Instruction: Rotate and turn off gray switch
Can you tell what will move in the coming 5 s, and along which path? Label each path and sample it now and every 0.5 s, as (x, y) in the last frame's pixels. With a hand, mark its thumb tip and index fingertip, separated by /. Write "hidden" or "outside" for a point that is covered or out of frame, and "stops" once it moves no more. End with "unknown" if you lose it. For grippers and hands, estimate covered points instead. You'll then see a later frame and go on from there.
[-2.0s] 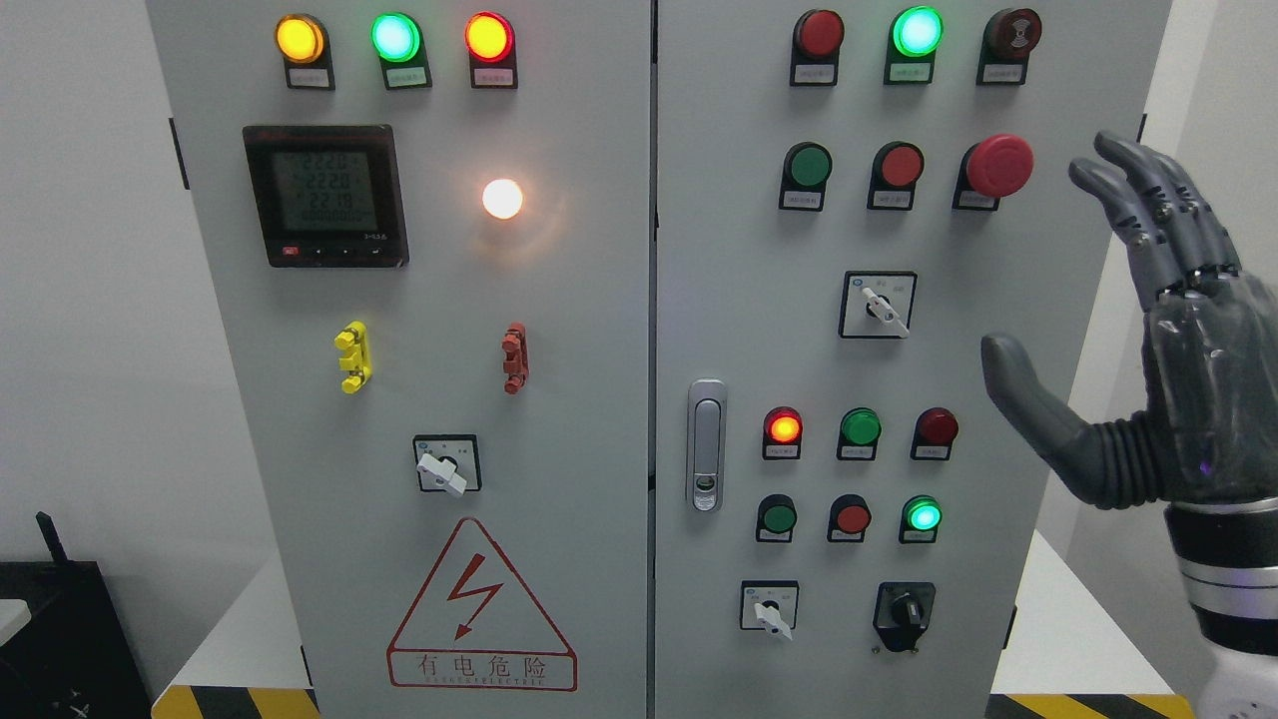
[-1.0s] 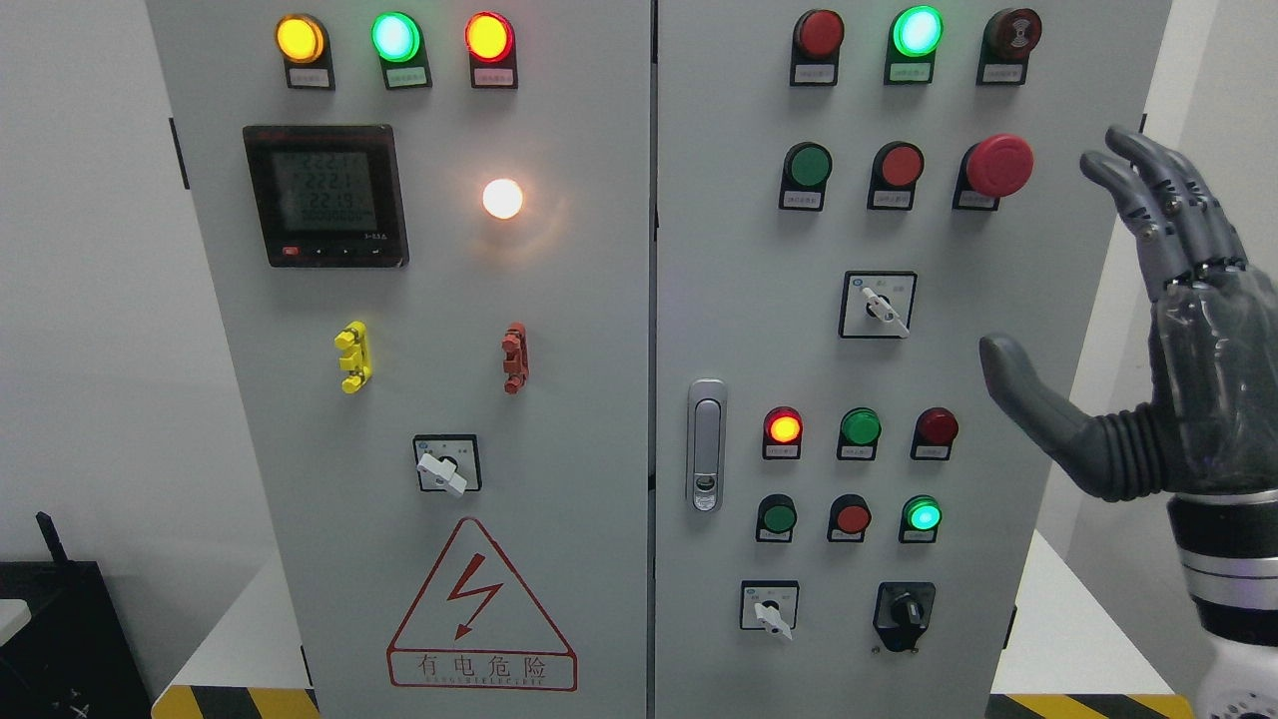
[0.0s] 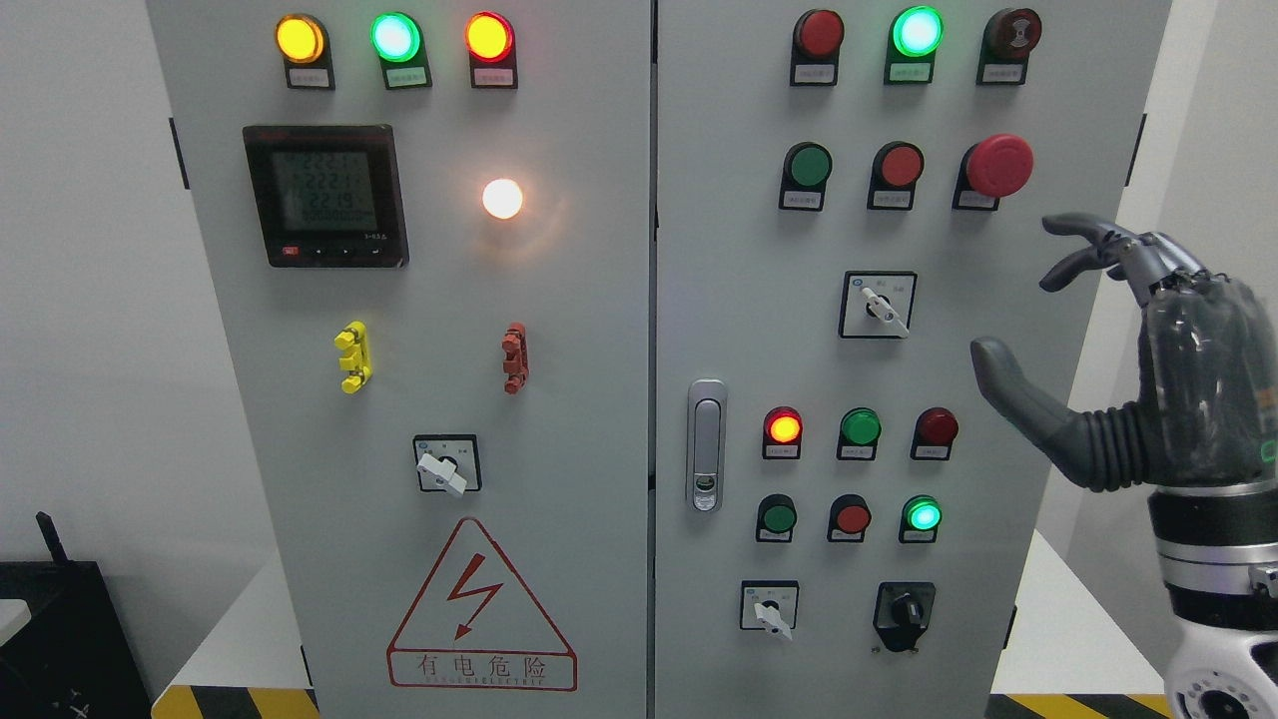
gray robot hand: (983, 346)/(1044, 224) (983, 328)/(1026, 274) (955, 330)/(1004, 294) (901, 331)/(960, 294) (886, 332)/(946, 306) (878, 333)/(936, 316) (873, 332)/(932, 317) (869, 331)/(929, 316) (865, 330)/(927, 316) (852, 323)/(913, 316) (839, 317)/(899, 317)

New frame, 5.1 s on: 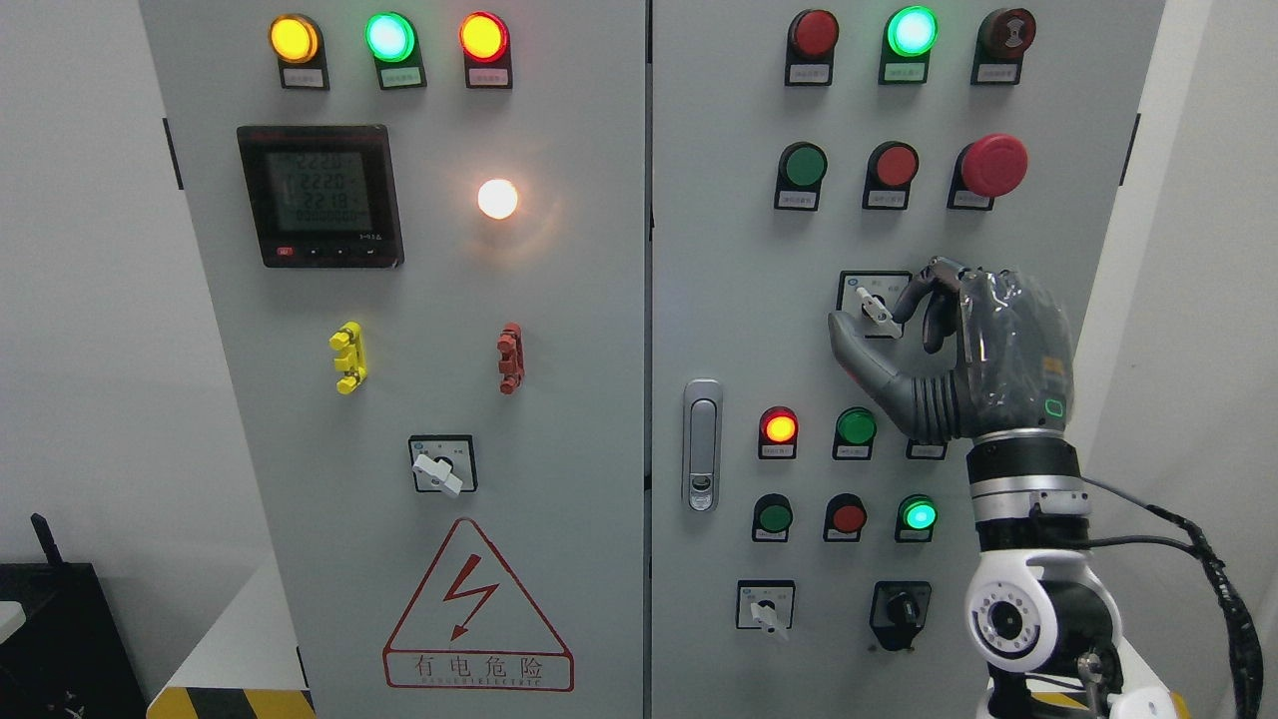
gray robot hand: (837, 316)/(897, 318) (832, 316)/(892, 318) (832, 315)/(891, 318) (841, 312)/(893, 318) (841, 310)/(895, 322) (845, 308)/(893, 322) (845, 307)/(893, 322) (849, 305)/(892, 323) (853, 303)/(891, 326) (859, 302)/(894, 331) (864, 298)/(896, 333)

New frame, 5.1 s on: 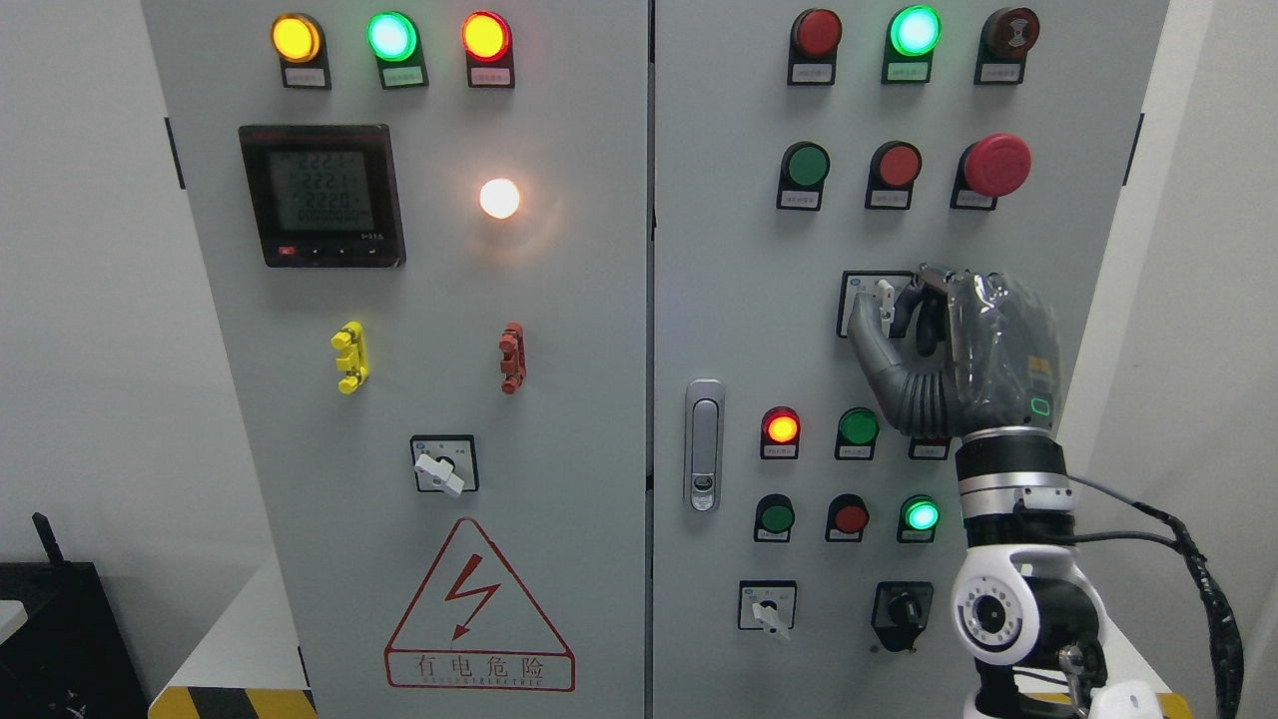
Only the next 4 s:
gray robot hand: (865, 298)/(897, 334) (865, 295)/(897, 334) (865, 292)/(897, 334) (875, 296)/(914, 329) (893, 296)/(937, 326) (893, 330)/(931, 324) (893, 364)/(926, 323) (893, 397)/(921, 322) (883, 437)/(934, 340)

